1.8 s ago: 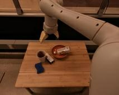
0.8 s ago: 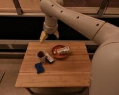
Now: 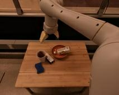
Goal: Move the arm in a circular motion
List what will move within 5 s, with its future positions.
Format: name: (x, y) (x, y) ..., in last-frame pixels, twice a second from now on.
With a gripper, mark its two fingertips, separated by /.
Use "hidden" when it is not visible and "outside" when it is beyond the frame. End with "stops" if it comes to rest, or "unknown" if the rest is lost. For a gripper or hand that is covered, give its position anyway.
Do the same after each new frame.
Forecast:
robot's right gripper: (56, 40)/(43, 45) (58, 40)/(45, 45) (66, 36)/(53, 40) (67, 35)/(56, 39) (62, 34)/(52, 38) (62, 34)/(52, 38) (51, 36)/(42, 41) (47, 40)/(39, 44) (48, 42)/(41, 47) (64, 39)/(56, 46) (68, 39)/(59, 45)

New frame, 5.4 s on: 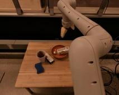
robot's right gripper: (72, 32)/(63, 39) (57, 26)/(50, 35) (42, 33)/(37, 43) (43, 42)/(39, 53) (59, 44)/(52, 55) (70, 39)/(61, 48) (63, 33)/(55, 41) (51, 34)/(45, 43) (43, 43)/(39, 53) (54, 47)/(48, 58) (65, 44)/(58, 53)

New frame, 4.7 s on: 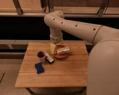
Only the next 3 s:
robot's right gripper: (61, 46)/(54, 56) (65, 41)/(57, 50) (56, 37)/(49, 45) (48, 38)/(43, 47) (46, 44)/(41, 54) (60, 46)/(53, 55) (65, 38)/(57, 46)

